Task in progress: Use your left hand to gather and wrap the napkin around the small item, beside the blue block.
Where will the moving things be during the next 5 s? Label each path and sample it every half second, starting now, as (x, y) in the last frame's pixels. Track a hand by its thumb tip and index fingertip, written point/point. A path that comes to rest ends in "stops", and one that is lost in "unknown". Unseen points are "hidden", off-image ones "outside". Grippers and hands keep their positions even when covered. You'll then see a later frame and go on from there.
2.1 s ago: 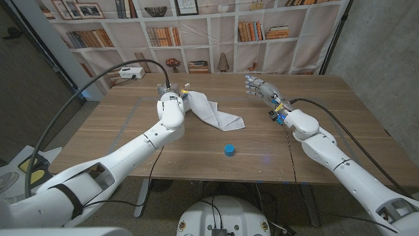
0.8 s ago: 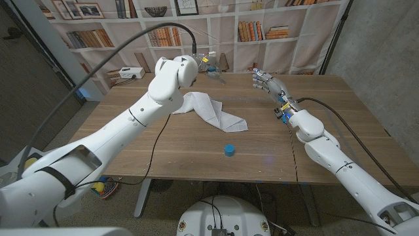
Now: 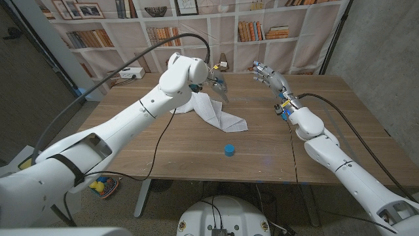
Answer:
white cloth napkin: (209, 111) (209, 111) (209, 111) (209, 111) (209, 111) (208, 111) (207, 111) (204, 110) (201, 108) (201, 107) (200, 105)
left robot hand: (213, 88)/(228, 102) (217, 97)/(228, 111) (219, 105)/(229, 118) (221, 111)/(231, 123) (222, 117)/(231, 128) (222, 120)/(231, 131) (223, 122)/(230, 130) (223, 121)/(230, 125) (222, 117)/(228, 118) (217, 109)/(220, 108) (213, 102)/(213, 98)

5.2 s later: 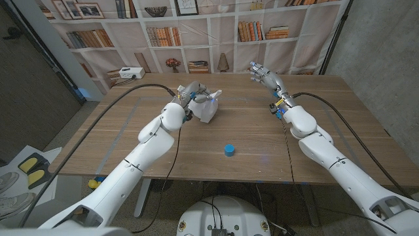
white cloth napkin: (200, 104) (194, 102) (189, 99) (187, 102) (189, 106) stops
left robot hand: (211, 98)/(210, 94) (198, 98)/(198, 91) (185, 98)/(185, 89) (179, 98)/(178, 94) (175, 105)/(172, 100) (166, 87)/(170, 98) (166, 79)/(164, 89) (164, 69)/(156, 78) (163, 60)/(148, 62) (170, 51)/(153, 46) (177, 47)/(163, 45)
right robot hand: (255, 68)/(251, 63) (253, 68)/(249, 62) (251, 67)/(248, 62) (251, 67)/(248, 62) (251, 66)/(248, 61) (251, 65)/(248, 60) (251, 64)/(248, 60) (251, 64)/(248, 60) (251, 64)/(248, 60) (250, 63)/(246, 59) (249, 61)/(245, 57)

